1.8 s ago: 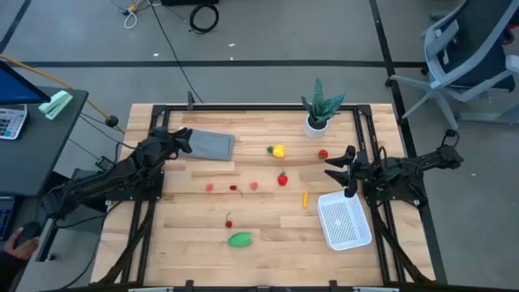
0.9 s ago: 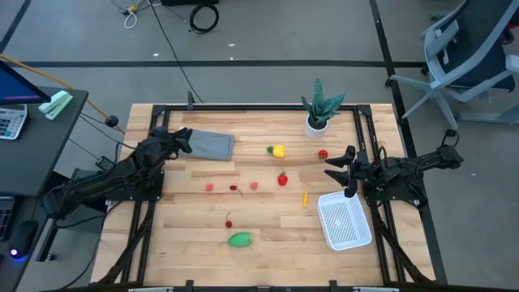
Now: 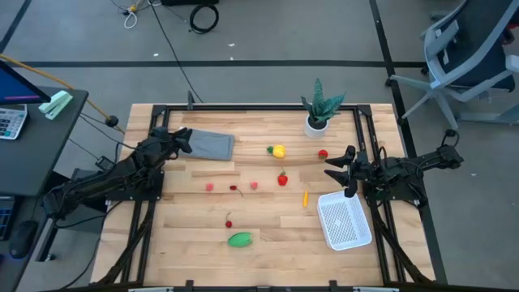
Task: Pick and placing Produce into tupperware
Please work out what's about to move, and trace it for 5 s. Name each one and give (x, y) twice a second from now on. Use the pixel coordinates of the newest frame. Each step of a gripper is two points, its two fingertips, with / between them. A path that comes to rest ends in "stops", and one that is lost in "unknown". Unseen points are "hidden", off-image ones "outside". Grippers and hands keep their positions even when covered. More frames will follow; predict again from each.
robot's left gripper: (187, 128)/(192, 129) (187, 128)/(192, 129) (187, 128)/(192, 129) (188, 129)/(191, 128) (193, 124)/(192, 123) (178, 107)/(176, 109) (181, 109)/(181, 111) stops
robot's right gripper: (324, 171)/(325, 161) (324, 171)/(325, 161) (324, 171)/(325, 161) (324, 170)/(325, 159) (360, 138)/(357, 126) (313, 121)/(316, 105) (297, 105)/(302, 88) (295, 108)/(305, 98) (285, 132)/(292, 118) (281, 150)/(283, 135) (278, 154)/(280, 140)

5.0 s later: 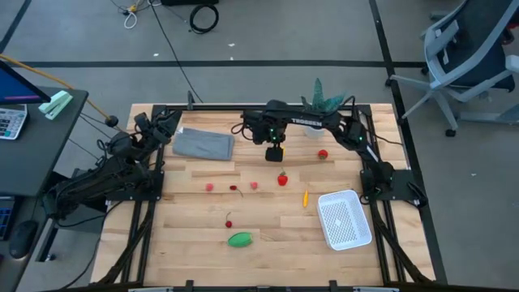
yellow toy bell pepper: (277, 151) (277, 151) (277, 151) (277, 151) (277, 151) (278, 150) (283, 146) (301, 159) (322, 189) (334, 214) (334, 217)
robot's left gripper: (182, 109)/(182, 111) (182, 109)/(182, 111) (182, 109)/(182, 111) (183, 109)/(183, 111) (183, 110)/(183, 112) (183, 110)/(183, 112) (183, 110)/(184, 112) (183, 110)/(184, 112) (185, 112)/(187, 114) (189, 117)/(190, 118) (189, 116)/(190, 117)
robot's right gripper: (278, 154)/(280, 140) (274, 154)/(277, 141) (281, 157)/(283, 144) (279, 158)/(282, 145) (279, 157)/(281, 144) (279, 156)/(282, 146) (283, 152)/(287, 143) (291, 154)/(301, 146) (329, 198)/(343, 197) (324, 220)/(336, 218) (326, 219)/(341, 216)

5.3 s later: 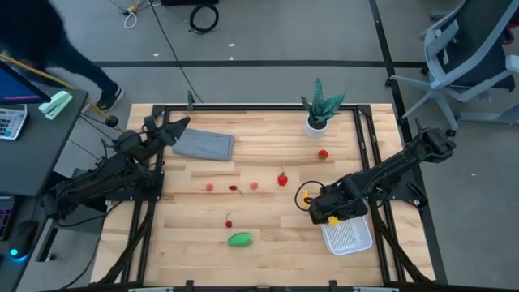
robot's right gripper: (324, 223)/(341, 220) (326, 212)/(340, 209) (333, 167)/(347, 164) (324, 161)/(336, 159) (317, 161)/(328, 159) (318, 163)/(328, 161) (317, 162)/(325, 160) (318, 163)/(324, 162) (320, 162)/(323, 161) (321, 161)/(321, 161) (311, 165)/(311, 165)

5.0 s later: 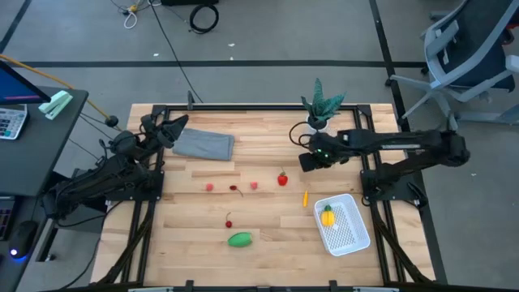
red strawberry with stem: (282, 179) (282, 179) (282, 179) (282, 179) (282, 179) (282, 179) (283, 179) (285, 180) (287, 180) (308, 190) (328, 200)
robot's left gripper: (188, 115)/(188, 117) (189, 116)/(189, 118) (198, 119)/(199, 121) (199, 119)/(200, 120) (191, 109)/(191, 111) (191, 109)/(190, 111) (191, 109)/(191, 111) (191, 110)/(191, 111) (192, 110)/(192, 112) (193, 111)/(192, 112) (195, 113)/(195, 114)
robot's right gripper: (311, 165)/(311, 165) (327, 212)/(327, 212) (346, 231)/(346, 231) (339, 229)/(344, 229) (313, 188)/(319, 188) (296, 163)/(304, 160) (283, 173)/(291, 168) (278, 175)/(285, 170) (282, 174)/(282, 173) (283, 174)/(284, 174) (331, 196)/(331, 196)

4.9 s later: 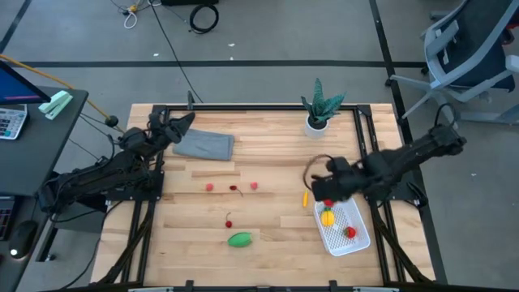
red strawberry with stem: (328, 200) hidden hidden hidden (329, 238) stops
small yellow toy corn: (305, 199) (305, 199) (305, 199) (305, 199) (305, 199) (305, 199) (305, 199) (305, 199) (304, 199) (307, 198) (322, 192)
robot's right gripper: (326, 191)/(326, 191) (338, 221)/(338, 221) (332, 229)/(333, 228) (329, 232)/(334, 231) (321, 218)/(330, 218) (308, 181)/(316, 181) (304, 186)/(312, 185) (304, 196)/(312, 194) (304, 201)/(311, 198) (302, 199)/(305, 198) (295, 191)/(295, 191)

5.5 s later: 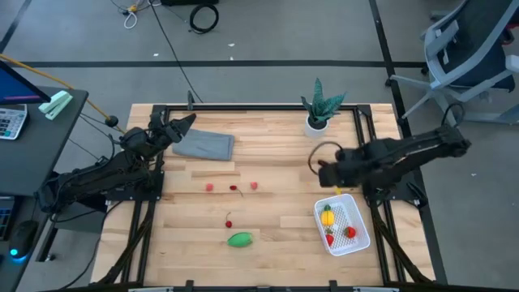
small yellow toy corn: (337, 187) (340, 219) (335, 227) stops
robot's left gripper: (196, 114)/(196, 115) (196, 114)/(196, 115) (196, 114)/(196, 115) (196, 114)/(196, 115) (199, 119)/(199, 120) (207, 137)/(206, 140) (215, 136)/(217, 145) (235, 163)/(235, 171) (235, 185)/(234, 193) (235, 182)/(234, 189) (236, 179)/(236, 186)
robot's right gripper: (338, 185)/(338, 185) (342, 218)/(343, 218) (335, 226)/(336, 226) (335, 225)/(340, 225) (316, 214)/(323, 215) (313, 131)/(317, 131) (309, 131)/(314, 130) (298, 143)/(304, 142) stops

